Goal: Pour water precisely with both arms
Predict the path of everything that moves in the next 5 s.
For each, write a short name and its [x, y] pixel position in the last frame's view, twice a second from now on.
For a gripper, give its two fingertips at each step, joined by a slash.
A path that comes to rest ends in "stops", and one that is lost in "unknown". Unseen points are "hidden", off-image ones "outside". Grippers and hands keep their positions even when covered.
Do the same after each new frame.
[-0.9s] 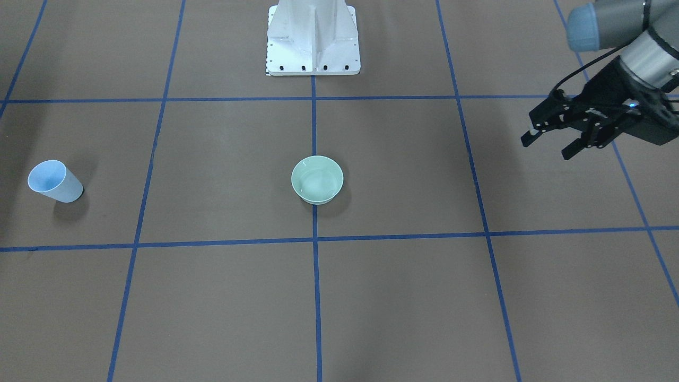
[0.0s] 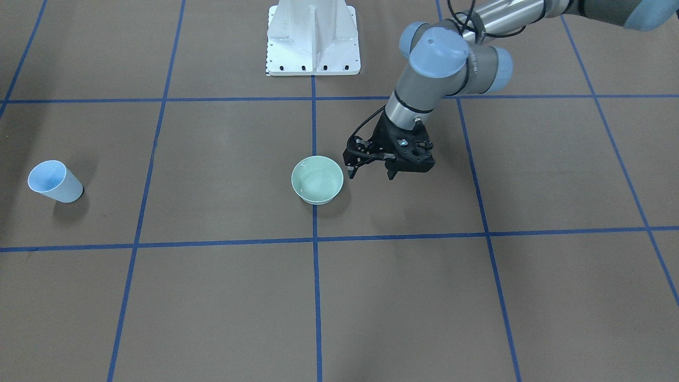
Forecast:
pale green bowl: [317, 179] [317, 179] [319, 179] [322, 178] [345, 177] [416, 175] [487, 174] [547, 173] [548, 175] stops
robot's left gripper: [387, 178]/[351, 177] [363, 185]/[327, 185] [343, 183]/[329, 182] [329, 176]/[329, 176] [373, 179]/[372, 179] [477, 174]/[477, 173] [548, 174]/[548, 174] [570, 183]/[569, 183] [602, 188]/[581, 179] outside/[649, 170] outside

